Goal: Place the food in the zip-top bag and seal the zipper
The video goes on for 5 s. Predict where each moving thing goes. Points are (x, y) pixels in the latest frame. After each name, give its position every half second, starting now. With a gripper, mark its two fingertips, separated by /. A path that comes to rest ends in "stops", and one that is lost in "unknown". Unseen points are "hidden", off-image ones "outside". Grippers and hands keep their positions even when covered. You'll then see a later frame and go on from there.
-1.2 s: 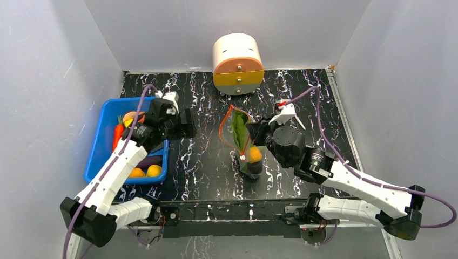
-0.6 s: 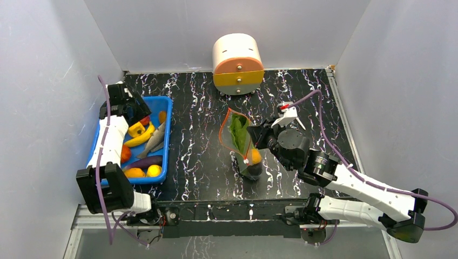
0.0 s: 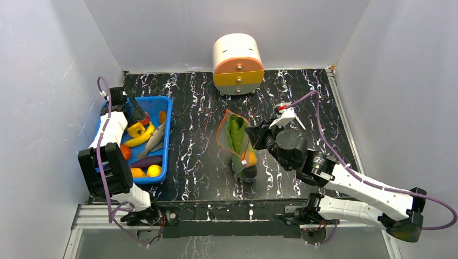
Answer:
yellow bell pepper: (136, 129) (136, 129) (136, 129) (136, 128) (137, 122) (147, 116) (172, 117) (197, 119) (211, 123) (218, 128) (223, 132)
robot's left gripper: (126, 129)/(141, 119) (126, 132)/(141, 124) (128, 132)/(141, 125) (129, 132)/(140, 126) (129, 122)/(140, 115) (144, 114)/(155, 108) (173, 117)/(182, 113) (198, 123)/(203, 120) (210, 129)/(216, 126) (217, 131)/(223, 128) (220, 138)/(228, 135)
robot's right gripper: (247, 128)/(247, 128) (246, 128)/(246, 128) (246, 128)/(246, 128) (246, 128)/(246, 128) (249, 130)/(249, 130) (249, 131)/(249, 131) (246, 130)/(246, 130) (245, 130)/(245, 130) (242, 126)/(242, 126) (238, 125)/(238, 125) (236, 125)/(236, 125)

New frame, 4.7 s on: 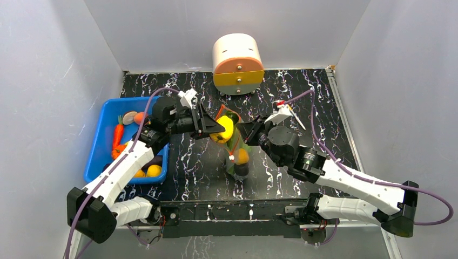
yellow bell pepper: (221, 129) (224, 134) (227, 138) (229, 139) (230, 139) (233, 140) (237, 142) (241, 143) stops
green leafy vegetable: (233, 134) (233, 135) (233, 136) (233, 135) (232, 135) (229, 134) (228, 131) (235, 131) (242, 133) stops
orange fruit: (241, 156) (242, 157) (242, 157) (243, 157) (243, 157) (238, 154) (236, 150) (245, 153) (254, 156) stops
dark round fruit: (241, 169) (242, 170) (243, 171) (244, 171) (243, 171) (236, 168) (235, 166) (243, 168) (251, 171) stops
robot's left gripper: (219, 133)/(224, 130) (221, 138)/(228, 134) (216, 134)/(228, 131) (206, 136)/(217, 135) (218, 136)/(218, 136) (223, 129)/(223, 129) (220, 126)/(220, 126) (223, 131)/(224, 131) (209, 127)/(224, 126) (178, 115)/(198, 115) (150, 115)/(161, 111)
robot's right gripper: (238, 124)/(238, 124) (236, 125)/(236, 125) (236, 126)/(236, 126) (238, 125)/(238, 125) (238, 126)/(238, 126) (244, 127)/(244, 127) (250, 123)/(250, 123) (247, 126)/(247, 126) stops

